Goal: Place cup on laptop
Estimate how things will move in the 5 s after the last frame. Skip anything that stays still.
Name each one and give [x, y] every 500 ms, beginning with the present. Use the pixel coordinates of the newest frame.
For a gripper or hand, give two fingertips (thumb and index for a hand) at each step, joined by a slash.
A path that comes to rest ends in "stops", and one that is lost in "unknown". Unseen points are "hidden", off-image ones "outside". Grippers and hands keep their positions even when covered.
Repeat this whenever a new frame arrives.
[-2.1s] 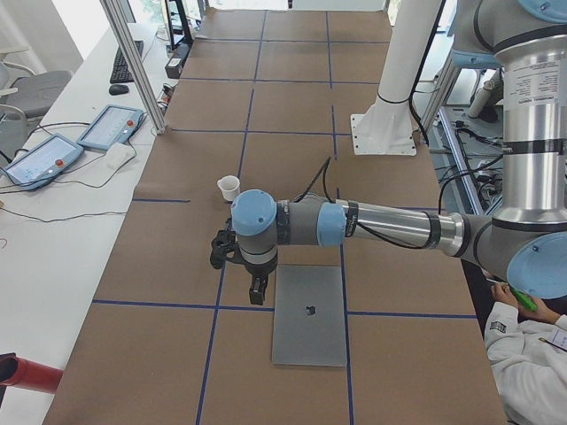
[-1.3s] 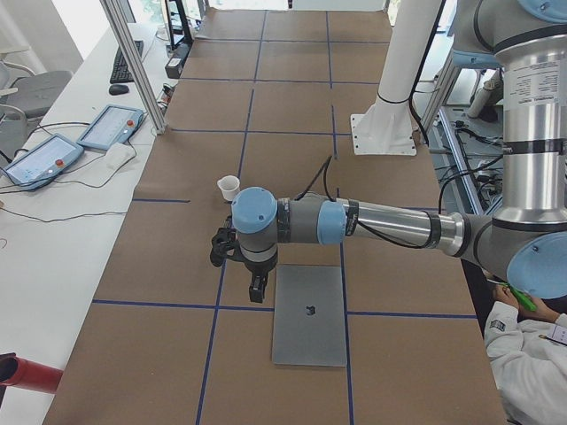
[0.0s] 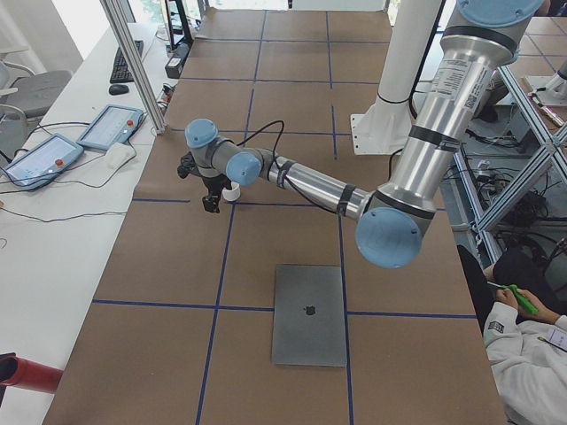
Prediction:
white cup: [229, 188] [229, 188] [229, 188] [229, 188] [229, 188] [228, 185] [235, 189] [255, 212] [279, 253] [292, 273] [305, 293]
human hand on the right: [518, 290]/[514, 296] [522, 288]/[513, 295] [526, 285]/[513, 294] [530, 283]/[512, 294] [532, 282]/[514, 295] [532, 282]/[515, 295] [532, 284]/[516, 294] [530, 286]/[516, 294] [530, 284]/[516, 298] [529, 286]/[516, 299] [528, 288]/[516, 300]
robot's left gripper: [218, 213]/[230, 192] [212, 189]/[224, 173] [206, 188]/[217, 172] [213, 191]/[223, 177] [217, 192]/[225, 180] [220, 189]/[222, 186] [218, 186]/[220, 183] [242, 216]/[243, 213] [270, 270]/[271, 266] [282, 303]/[282, 298] [291, 309]/[292, 304]

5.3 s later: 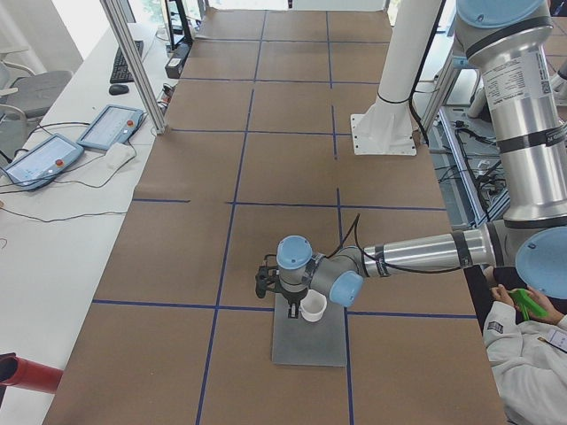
human hand on the right: [528, 290]/[516, 300] [530, 291]/[520, 297] [533, 292]/[524, 294] outside outside [516, 288]/[512, 292] [520, 287]/[514, 293] [519, 287]/[513, 294] stops
robot's left gripper: [294, 310]/[295, 305] [295, 310]/[296, 306] [294, 314]/[297, 293] [287, 315]/[293, 285] [278, 320]/[283, 287] [273, 310]/[277, 277] [271, 321]/[274, 287] [270, 318]/[273, 286] [268, 312]/[272, 280] [269, 306]/[273, 274] [273, 308]/[276, 276]

